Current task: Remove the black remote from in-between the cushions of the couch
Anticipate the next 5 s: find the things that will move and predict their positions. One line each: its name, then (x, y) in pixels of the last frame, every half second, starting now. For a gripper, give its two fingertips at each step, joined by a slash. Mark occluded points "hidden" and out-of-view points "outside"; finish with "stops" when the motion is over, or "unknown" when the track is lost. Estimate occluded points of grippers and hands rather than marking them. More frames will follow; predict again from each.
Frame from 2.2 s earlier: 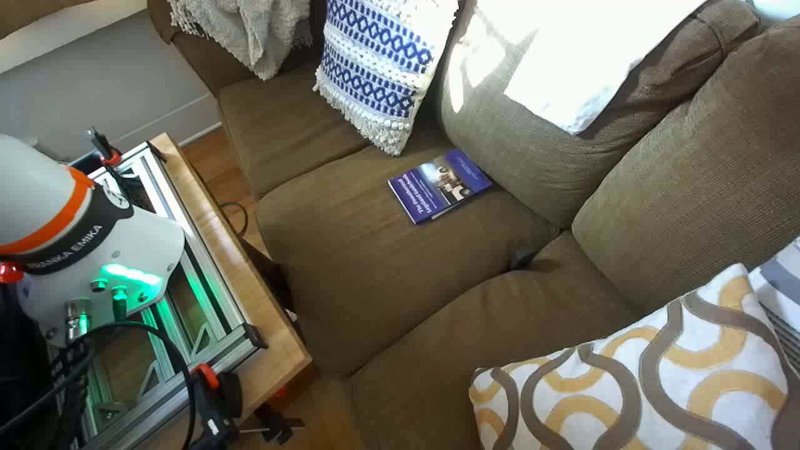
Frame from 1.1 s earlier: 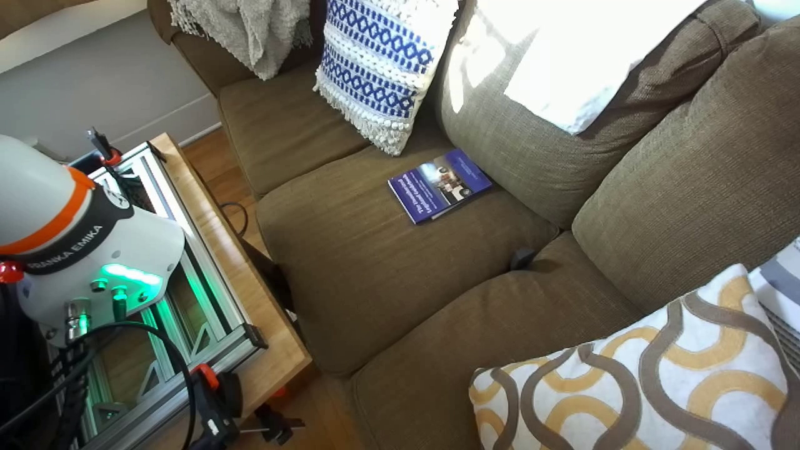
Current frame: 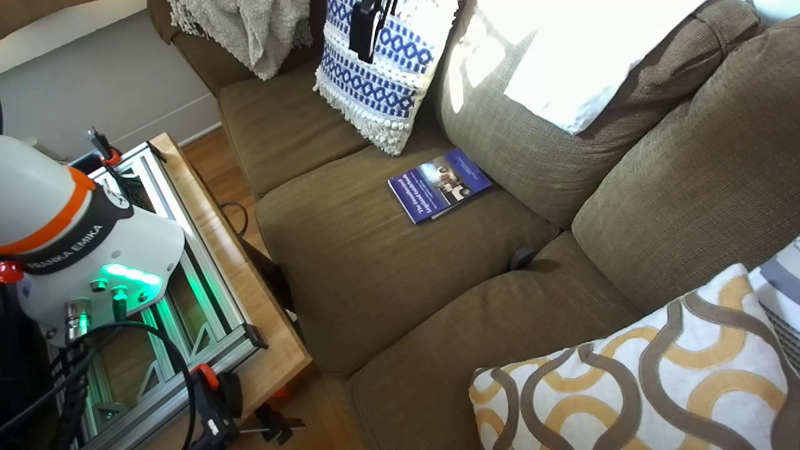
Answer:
gripper: (367, 61)/(388, 16) (381, 73)/(405, 29) (434, 157)/(464, 119) (462, 198)/(493, 166) (480, 233)/(509, 203) (483, 240)/(512, 211) (479, 237)/(512, 215) (485, 248)/(520, 235) (493, 260)/(526, 246) (502, 263)/(534, 248) (504, 261)/(536, 246)

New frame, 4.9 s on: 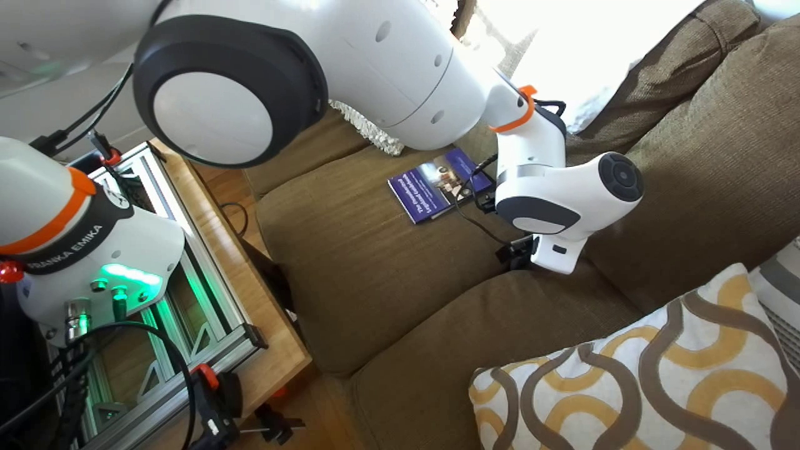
gripper: (504, 261)/(535, 246) (509, 260)/(531, 249) (507, 263)/(539, 247) (511, 263)/(531, 253) (514, 262)/(531, 253) (518, 262)/(535, 253) (523, 261)/(541, 252) (535, 257)/(555, 247) (515, 253)/(548, 237) (508, 259)/(540, 243) (508, 260)/(539, 243)

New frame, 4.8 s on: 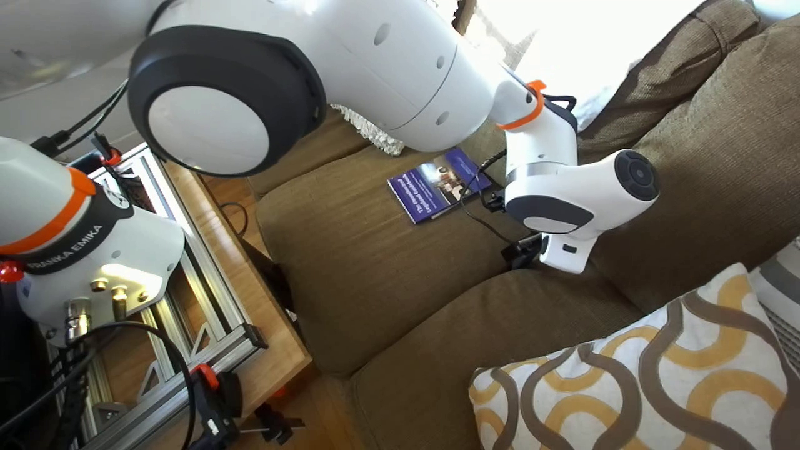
gripper: (508, 259)/(539, 243) (507, 262)/(538, 247) (513, 263)/(535, 252) (518, 262)/(535, 254) (515, 259)/(532, 250) (510, 263)/(526, 254) (508, 262)/(528, 251) (499, 266)/(529, 250) (503, 270)/(534, 254) (507, 265)/(529, 252) (510, 263)/(527, 254)

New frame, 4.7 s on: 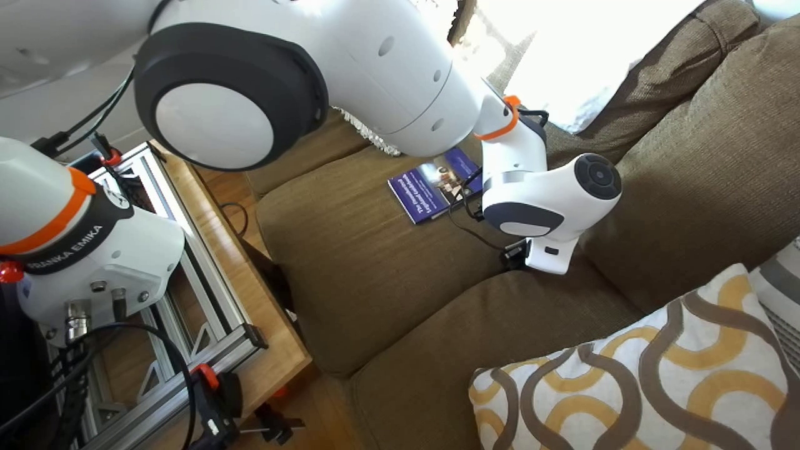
gripper: (509, 264)/(527, 254) (511, 263)/(528, 254) (513, 262)/(530, 252) (514, 261)/(531, 251) (512, 260)/(528, 250) (519, 263)/(538, 254) (506, 239)/(543, 234) (503, 239)/(541, 246) (498, 248)/(534, 263) (507, 252)/(543, 272) (510, 250)/(541, 269)

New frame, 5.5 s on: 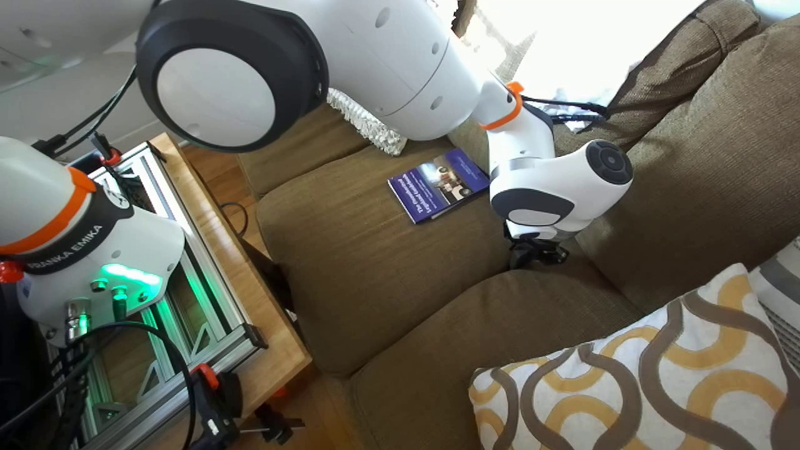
gripper: (512, 250)/(528, 261) (515, 254)/(526, 262) (516, 254)/(528, 262) (519, 255)/(531, 263) (542, 253)/(556, 262) (523, 227)/(552, 248) (500, 227)/(532, 252) (507, 241)/(541, 265) (508, 246)/(540, 267) (516, 255)/(529, 263) (517, 252)/(529, 259)

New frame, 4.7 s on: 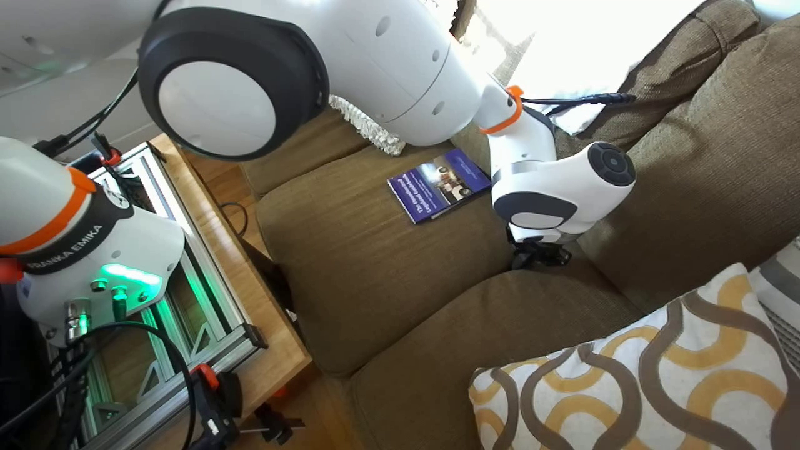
black remote: (519, 261) (520, 260) (521, 259) hidden hidden hidden hidden (510, 237) (502, 230) stops
gripper: (516, 255)/(529, 263) (518, 251)/(530, 258) (518, 250)/(530, 257) (517, 245)/(530, 250) (515, 243)/(528, 247) (514, 239)/(528, 242) (515, 229)/(529, 232) (508, 200)/(523, 202) (497, 188)/(513, 190) (489, 192)/(509, 194) (475, 193)/(518, 196)

